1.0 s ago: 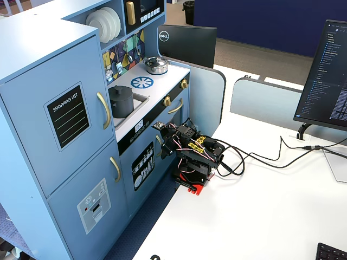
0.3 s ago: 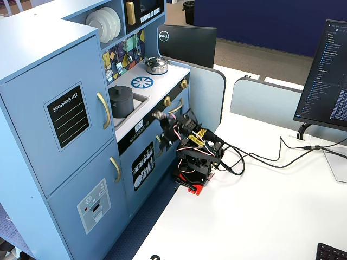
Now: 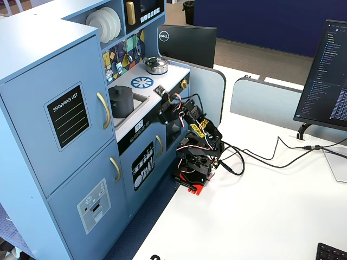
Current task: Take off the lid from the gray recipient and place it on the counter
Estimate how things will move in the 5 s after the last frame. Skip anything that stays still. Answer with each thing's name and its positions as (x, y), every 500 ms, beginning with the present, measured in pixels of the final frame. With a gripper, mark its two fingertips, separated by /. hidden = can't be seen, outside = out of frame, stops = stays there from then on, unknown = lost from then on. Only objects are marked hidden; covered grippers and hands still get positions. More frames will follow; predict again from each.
gray pot lid: (120, 93) (120, 93) (120, 93) (120, 93) (120, 93) (120, 93) (119, 89) (129, 83) (149, 76) (153, 84) (153, 89)
black robot gripper: (148, 122)/(149, 119) (133, 97)/(140, 93) (122, 92)/(132, 85) (118, 92)/(126, 86) (115, 93)/(120, 87) (111, 94)/(114, 88) (111, 90)/(114, 85) (123, 82)/(125, 79) (146, 75)/(149, 73) (149, 83)/(152, 81) (148, 87)/(152, 84)

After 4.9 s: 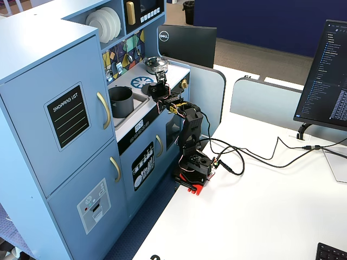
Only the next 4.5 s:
black robot gripper: (149, 88)/(152, 85) (146, 84)/(152, 81) (143, 81)/(152, 77) (141, 77)/(152, 74) (149, 118)/(154, 115) (157, 152)/(156, 149) (162, 158)/(161, 156) (162, 158)/(161, 156) (162, 161)/(162, 159) (160, 161)/(160, 159)

